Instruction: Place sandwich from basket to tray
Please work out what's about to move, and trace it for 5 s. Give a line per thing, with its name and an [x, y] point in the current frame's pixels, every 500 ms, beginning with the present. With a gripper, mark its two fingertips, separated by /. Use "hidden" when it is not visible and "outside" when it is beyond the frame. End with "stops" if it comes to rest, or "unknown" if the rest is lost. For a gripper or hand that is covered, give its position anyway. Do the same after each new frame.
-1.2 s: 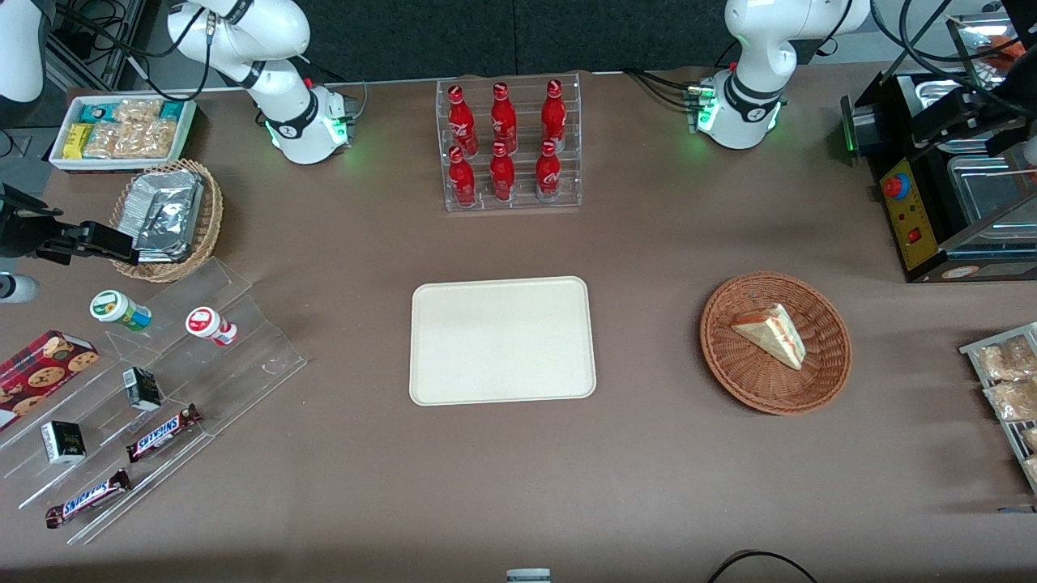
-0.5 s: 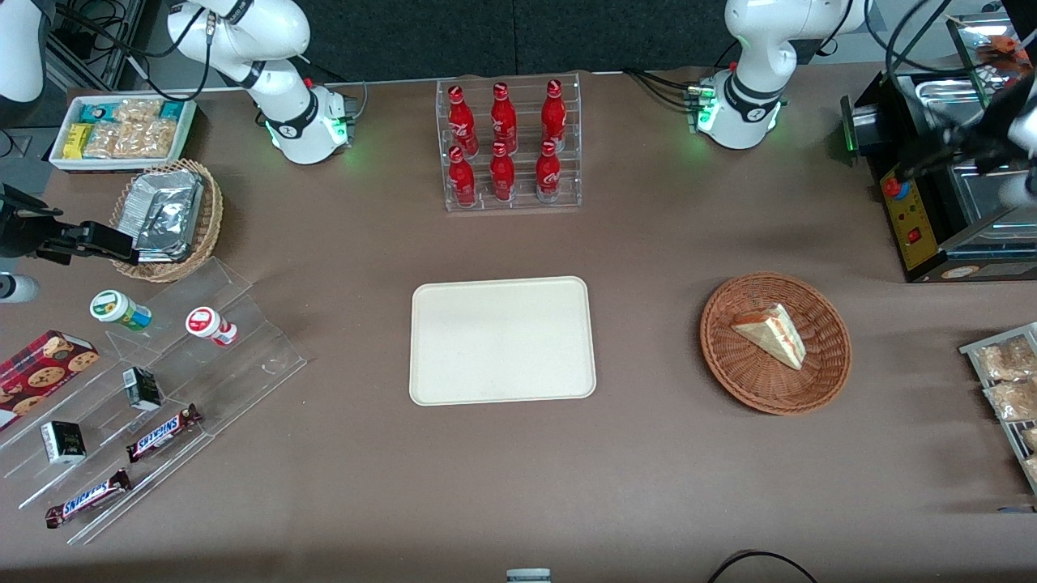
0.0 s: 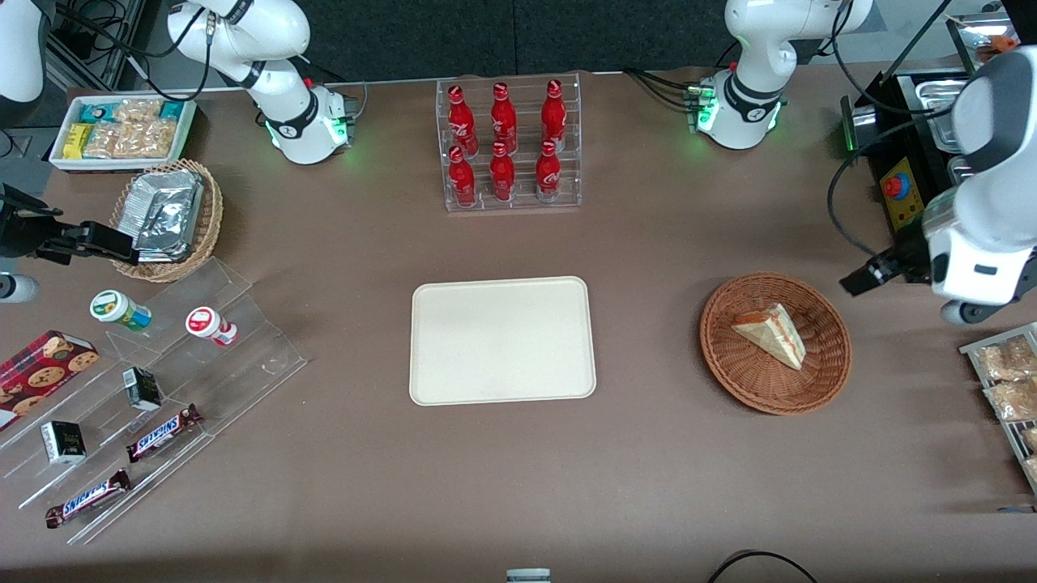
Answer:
triangular sandwich: [773, 334] [773, 334] [773, 334] [773, 334] [773, 334] [773, 334] [776, 333] [735, 323] [636, 325] [536, 331] [515, 332]
gripper: [846, 286]/[893, 254] [803, 327]/[830, 291] [777, 336]/[797, 300] [770, 341]/[789, 305] [762, 341]/[782, 307] [760, 339]/[774, 316] [771, 328]/[775, 321] [744, 310]/[750, 303] [619, 295]/[627, 291] [525, 312]/[533, 311] [514, 317]/[521, 317]

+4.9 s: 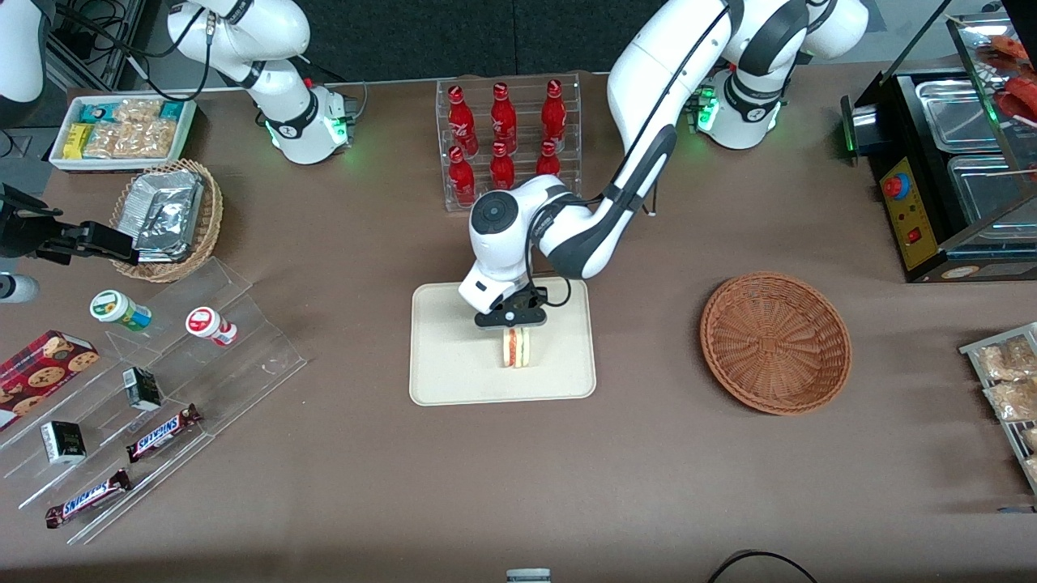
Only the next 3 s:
gripper: [514, 317]/[521, 317] [508, 317]/[528, 316] [495, 322]/[540, 314] [566, 319]/[617, 297] [670, 319]/[721, 286] [797, 254]/[858, 226] [901, 178]/[972, 166]

